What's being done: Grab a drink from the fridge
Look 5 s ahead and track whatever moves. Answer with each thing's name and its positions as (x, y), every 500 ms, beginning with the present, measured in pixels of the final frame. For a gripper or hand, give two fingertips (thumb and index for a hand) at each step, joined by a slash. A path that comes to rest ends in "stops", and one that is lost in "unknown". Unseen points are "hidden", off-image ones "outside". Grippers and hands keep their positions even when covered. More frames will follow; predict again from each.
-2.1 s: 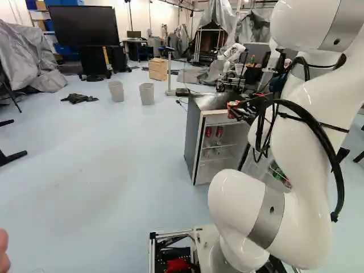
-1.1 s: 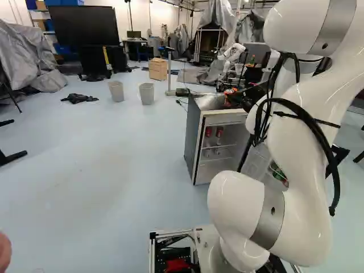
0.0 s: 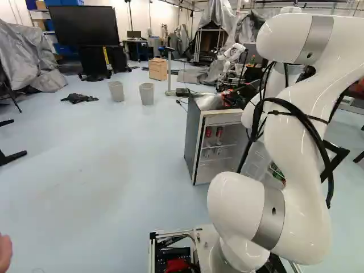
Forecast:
human hand: (7, 239)/(1, 234) (6, 239)/(0, 235) (4, 239)/(0, 237) (1, 255)/(0, 245) (2, 268)/(1, 243) outside outside outside outside outside outside
robot's right gripper: (222, 92)/(228, 90) (222, 92)/(228, 91) (222, 93)/(228, 92) (219, 95)/(233, 92) (221, 97)/(240, 95) (233, 98)/(253, 96) (250, 103)/(273, 103) (269, 104)/(294, 108) (286, 105)/(312, 114) (290, 109)/(316, 120) (288, 112)/(312, 124)

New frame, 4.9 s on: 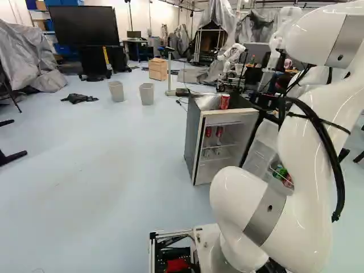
black mini fridge door: (272, 156) (272, 156) (272, 156) (272, 156) (272, 156) (272, 156) (272, 156) (271, 158) (270, 159) (266, 162) (262, 164)
robot's right gripper: (289, 111)/(313, 123) (286, 113)/(309, 126) (288, 116)/(312, 129) (290, 119)/(314, 133) (292, 117)/(315, 130) (289, 122)/(312, 135) (292, 125)/(315, 139) (293, 128)/(318, 143) (295, 131)/(320, 147) (293, 134)/(319, 151) (290, 136)/(316, 154)

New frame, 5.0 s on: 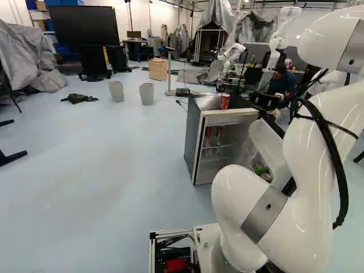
black mini fridge door: (262, 164) (258, 165) (254, 166) (248, 166) (244, 165) (239, 165) (235, 164) (231, 162) (229, 159) (228, 156) (227, 154)
robot's right gripper: (290, 136)/(316, 154) (285, 139)/(313, 157) (278, 141)/(307, 158) (270, 142)/(298, 159) (261, 142)/(289, 159) (252, 143)/(280, 159) (242, 143)/(270, 157) (232, 141)/(260, 153) (224, 137)/(250, 147) (223, 137)/(249, 147) (229, 145)/(257, 152)

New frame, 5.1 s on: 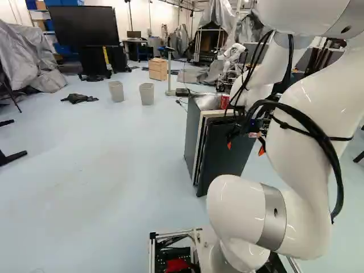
robot's right gripper: (230, 147)/(258, 153) (226, 150)/(252, 150) (222, 143)/(245, 141) (219, 136)/(241, 135) (219, 135)/(240, 134) (218, 134)/(239, 133) (217, 132)/(238, 130) (216, 130)/(236, 128) stops

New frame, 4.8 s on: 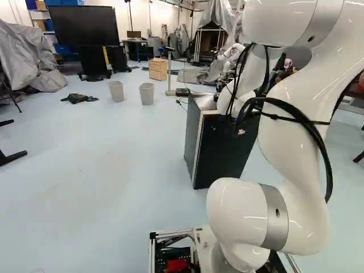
robot's right gripper: (214, 127)/(234, 125) (216, 130)/(237, 128) (214, 123)/(235, 122) (210, 113)/(232, 112) (208, 99)/(229, 99) (211, 97)/(231, 97) (214, 99)/(233, 100) (215, 98)/(230, 98) (218, 96)/(225, 96) (219, 91)/(227, 91) (218, 91)/(226, 91)

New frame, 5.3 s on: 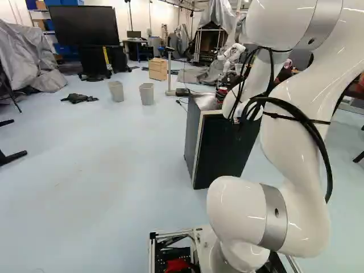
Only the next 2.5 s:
red soda can: (221, 96) (217, 97) (208, 103) (205, 113) (202, 121) (201, 126)
robot's right gripper: (216, 91)/(224, 91) (211, 93)/(218, 93) (203, 99)/(212, 99) (198, 107)/(207, 107) (196, 115)/(205, 115) (195, 119)/(204, 119)

